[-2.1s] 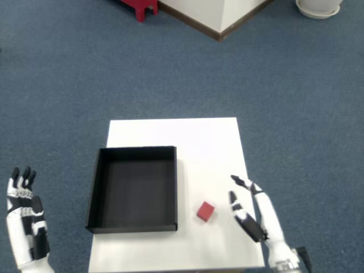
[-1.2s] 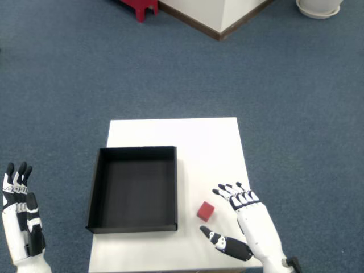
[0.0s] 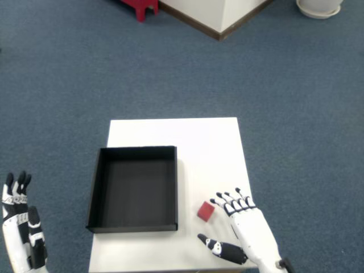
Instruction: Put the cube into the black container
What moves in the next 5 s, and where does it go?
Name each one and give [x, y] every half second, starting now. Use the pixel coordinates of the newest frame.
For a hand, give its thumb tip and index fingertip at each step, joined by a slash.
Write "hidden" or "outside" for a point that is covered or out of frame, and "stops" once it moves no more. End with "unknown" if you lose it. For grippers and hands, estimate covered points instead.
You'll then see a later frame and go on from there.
left robot hand: [32, 207]/[23, 172] [30, 212]/[20, 176] [29, 214]/[20, 180] [29, 217]/[21, 182] [30, 220]/[23, 184] [31, 220]/[25, 182] [37, 220]/[31, 182] [38, 222]/[32, 185] [42, 222]/[37, 184] [45, 222]/[42, 183] [49, 224]/[46, 183]
right robot hand: [198, 235]/[210, 200] [197, 232]/[210, 197] [199, 231]/[213, 197] [201, 228]/[215, 197] [201, 226]/[215, 197] [200, 225]/[214, 197] [200, 228]/[214, 203] [199, 226]/[214, 202] [198, 224]/[213, 201] stops

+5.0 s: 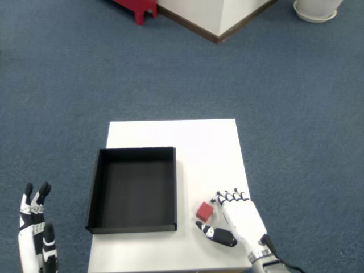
red cube: [205, 211] [205, 211] [205, 211] [204, 212] [202, 213] [200, 215] [198, 216] [198, 217] [199, 212] [194, 199] [174, 188]
left robot hand: [49, 224]/[46, 183] [52, 225]/[52, 183] [54, 227]/[55, 183] [56, 231]/[57, 185] [55, 236]/[56, 188] [53, 238]/[54, 190] [54, 238]/[54, 191] [55, 239]/[55, 192] [46, 239]/[46, 195] [38, 236]/[35, 193] [38, 234]/[33, 192]
right robot hand: [196, 222]/[212, 201] [197, 224]/[211, 202] [198, 225]/[211, 202] [195, 227]/[209, 204] [193, 229]/[208, 205] [193, 228]/[204, 207] [196, 225]/[201, 208] [196, 226]/[199, 209] [198, 221]/[201, 204] [195, 209]/[193, 189] [179, 200]/[173, 177]

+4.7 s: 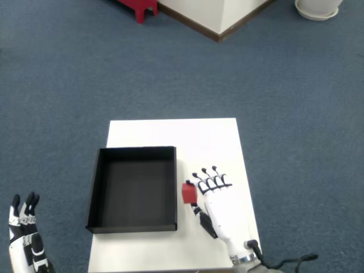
red cube: [189, 193] [164, 185] [144, 182] [135, 186] [135, 189] [126, 182] [111, 172] stops
left robot hand: [36, 234]/[32, 192] [39, 234]/[34, 192] [44, 236]/[41, 193] [49, 242]/[49, 200] [50, 250]/[53, 207] [53, 254]/[55, 212] [41, 255]/[42, 211] [12, 258]/[7, 212] [10, 250]/[4, 208] [17, 240]/[10, 202] [23, 234]/[20, 199]
right robot hand: [193, 204]/[188, 182] [170, 197]/[162, 173] [151, 194]/[142, 170] [143, 196]/[133, 174] [142, 198]/[133, 177] [137, 199]/[134, 177] [130, 192]/[135, 166] [140, 168]/[149, 146] [194, 166]/[197, 149] [239, 176]/[233, 162] [253, 181]/[244, 168]

